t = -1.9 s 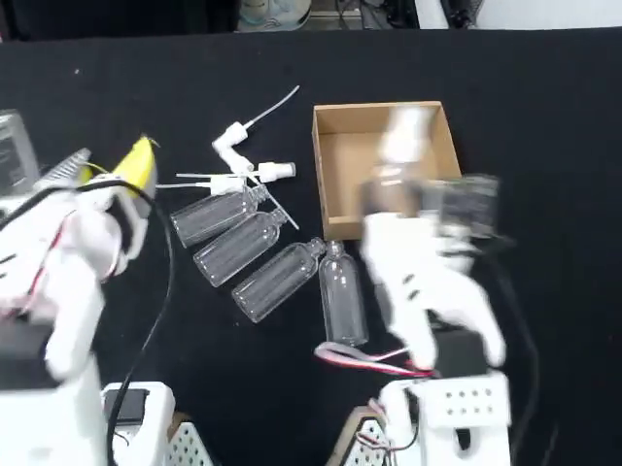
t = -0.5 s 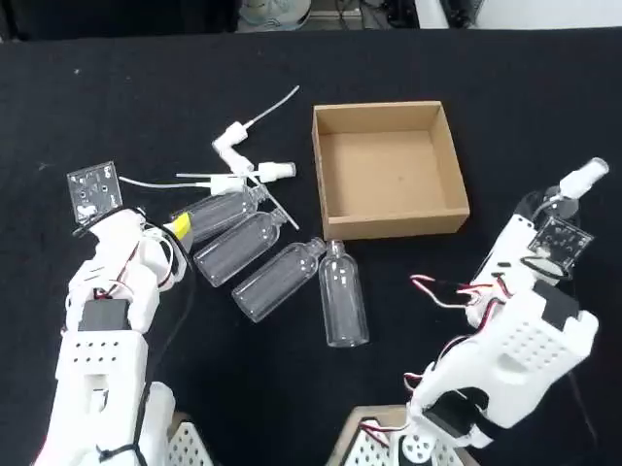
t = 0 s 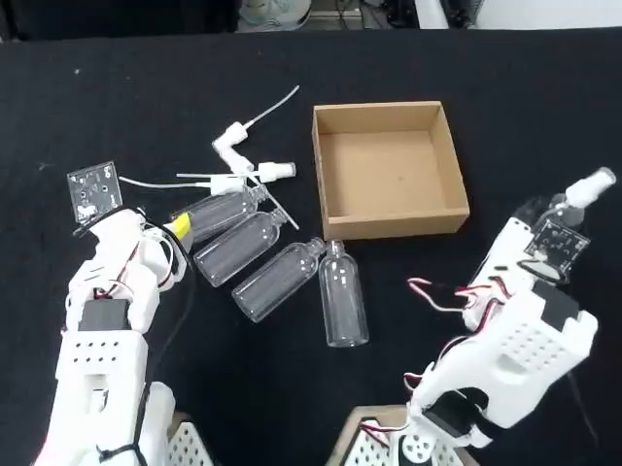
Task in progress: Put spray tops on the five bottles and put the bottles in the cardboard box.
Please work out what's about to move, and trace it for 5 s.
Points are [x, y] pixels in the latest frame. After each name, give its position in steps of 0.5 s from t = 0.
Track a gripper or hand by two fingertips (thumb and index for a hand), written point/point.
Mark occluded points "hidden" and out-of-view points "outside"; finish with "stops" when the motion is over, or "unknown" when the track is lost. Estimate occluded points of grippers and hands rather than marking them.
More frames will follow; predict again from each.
clear bottle with white spray top: [558, 214] [564, 221] [563, 221] [557, 217] [586, 200] [500, 124] [382, 109] [354, 108] [339, 111] stops
right gripper: [531, 201]/[567, 224] [543, 198]/[573, 227] [549, 193]/[579, 223] [545, 190]/[576, 219] [577, 172]/[606, 202] [470, 116]/[515, 128] [359, 98]/[402, 101] [335, 97]/[375, 99] [320, 102]/[357, 101] stops
hand on the right: outside outside outside outside outside outside outside outside [332, 464]/[339, 459] [339, 464]/[342, 456] [333, 464]/[327, 449]

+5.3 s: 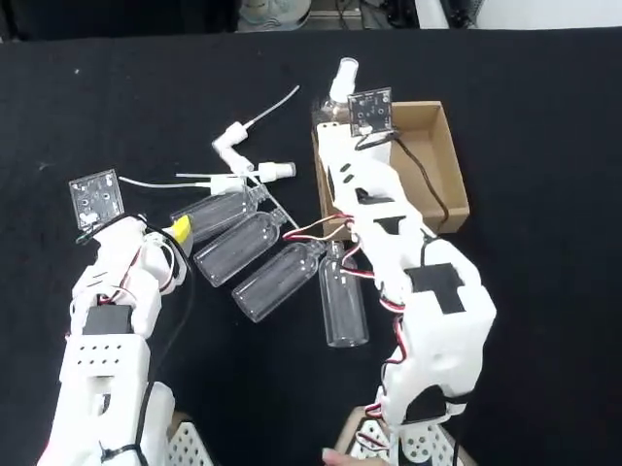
right gripper: [317, 102]/[356, 104] [316, 105]/[355, 106] [317, 107]/[357, 107] [318, 108]/[360, 108] [316, 108]/[360, 107] [316, 112]/[369, 108] [319, 117]/[373, 110] [327, 129]/[381, 117] [338, 162]/[392, 121] [336, 222]/[387, 170] [323, 293]/[367, 280]

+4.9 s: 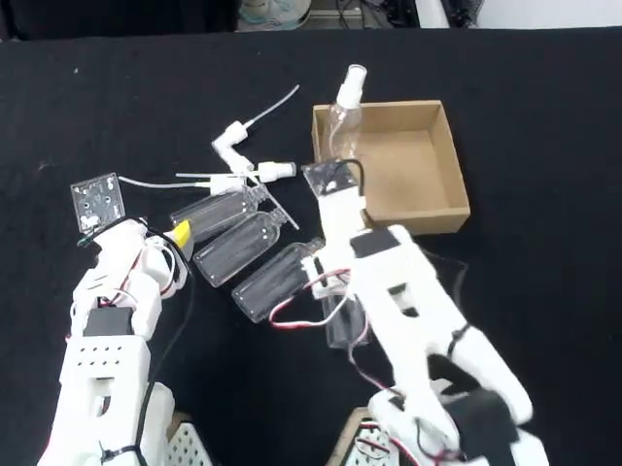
clear plastic bottle: [342, 296] [353, 313] [416, 311] [439, 308] [439, 305] [462, 307] [505, 309] [527, 298] [540, 289] [540, 283] [540, 276]
left gripper: [189, 221]/[179, 221] [189, 221]/[179, 221] [189, 221]/[179, 221] [189, 221]/[179, 221] [189, 221]/[179, 221] [189, 221]/[179, 221] [189, 221]/[179, 221] [189, 221]/[179, 221] [188, 219]/[178, 219] [187, 212]/[177, 212] [185, 206]/[175, 206]
right gripper: [322, 289]/[367, 276] [330, 309]/[367, 295] [389, 311]/[422, 289] [417, 312]/[444, 287] [419, 312]/[447, 287] [441, 313]/[473, 292] [484, 308]/[522, 296] [506, 293]/[544, 291] [520, 280]/[558, 284] [520, 272]/[558, 277] [520, 263]/[559, 269]

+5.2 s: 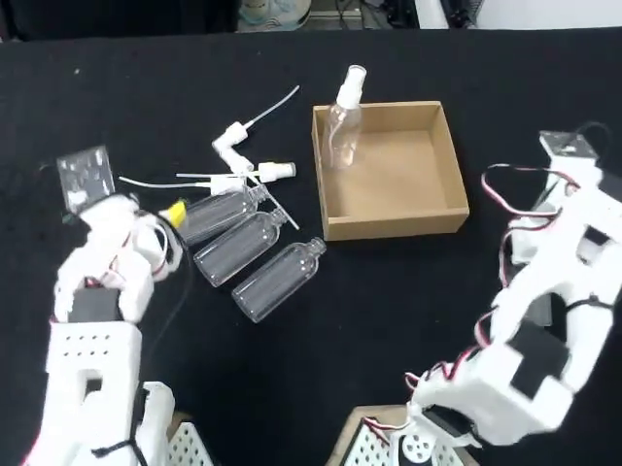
clear plastic bottle: [539, 274] [494, 243] [476, 237] [473, 241] [473, 241] [472, 241] [467, 242] [463, 242] [458, 249] [454, 255] [454, 255]
white spray top with tube: [245, 126] [245, 126] [245, 126] [247, 125] [250, 120] [251, 117] [250, 115] [248, 113] [242, 108] [207, 113] [120, 107]
left gripper: [185, 203]/[175, 203] [192, 165]/[175, 161] [205, 126]/[178, 119] [242, 137]/[216, 126] [242, 134]/[223, 124] [241, 133]/[227, 123] [240, 132]/[225, 122] [238, 131]/[223, 122] [235, 131]/[220, 120] [204, 136]/[189, 127] [124, 127]/[108, 123]
right gripper: [520, 260]/[559, 266] [476, 227]/[515, 233] [460, 223]/[499, 229] [457, 227]/[496, 233] [457, 227]/[496, 233] [455, 228]/[494, 233] [450, 229]/[489, 233] [446, 230]/[485, 234] [440, 236]/[479, 239] [436, 243]/[475, 245] [436, 243]/[475, 245]
hand on the left: outside outside [177, 461]/[191, 443] [247, 464]/[244, 417] [250, 464]/[257, 417] [248, 464]/[259, 421] [238, 464]/[247, 431] [228, 464]/[235, 441] [197, 464]/[199, 441] [170, 464]/[167, 437] outside

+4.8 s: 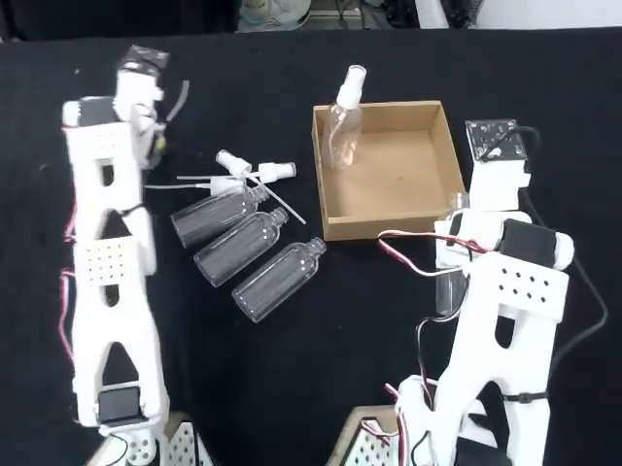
clear plastic bottle: [454, 255] [452, 256] [436, 261] [422, 264] [415, 263] [408, 262] stops
white spray top with tube: [162, 127] [80, 110] [47, 194] [40, 258] [36, 274] [31, 291] [20, 297] [14, 300] [45, 299] [110, 296] [107, 293]
left gripper: [162, 146]/[147, 139] [85, 134]/[68, 130] [58, 222]/[40, 218] [57, 286]/[35, 282] [54, 299]/[29, 296] [51, 312]/[23, 310] [36, 328]/[12, 324] [23, 341]/[2, 334] [41, 330]/[15, 320] [99, 302]/[66, 292] [113, 312]/[86, 302]
right gripper: [436, 243]/[475, 245] [431, 242]/[474, 243] [412, 248]/[458, 247] [397, 252]/[444, 249] [389, 252]/[436, 248] [382, 252]/[429, 247] stops

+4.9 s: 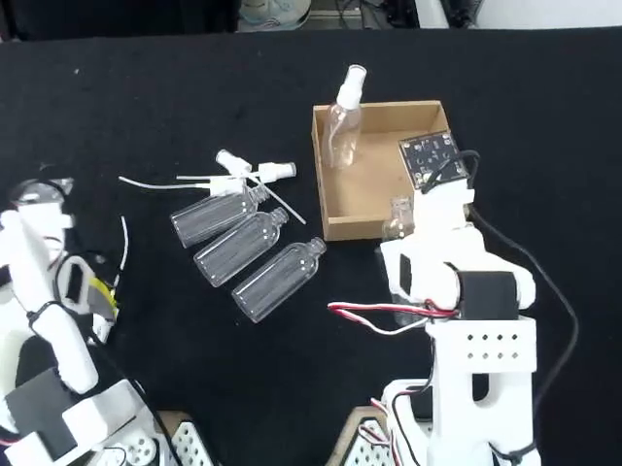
clear plastic bottle: [406, 262] [406, 262] [397, 264] stops
white spray top with tube: [112, 294] [89, 289] [56, 278] [53, 275] [52, 275] [57, 281] [66, 292] [64, 291] [66, 296] [56, 276] [75, 285]
left gripper: [117, 313]/[89, 303] [96, 309]/[75, 299] [64, 306]/[38, 294] [67, 295]/[33, 284] [55, 295]/[30, 292] [50, 304]/[33, 294] [47, 310]/[37, 291] [45, 310]/[35, 290] [43, 303]/[42, 283] [64, 255]/[45, 257] [103, 260]/[56, 260]
right gripper: [380, 252]/[428, 247] [380, 252]/[428, 247] [370, 254]/[417, 247] stops

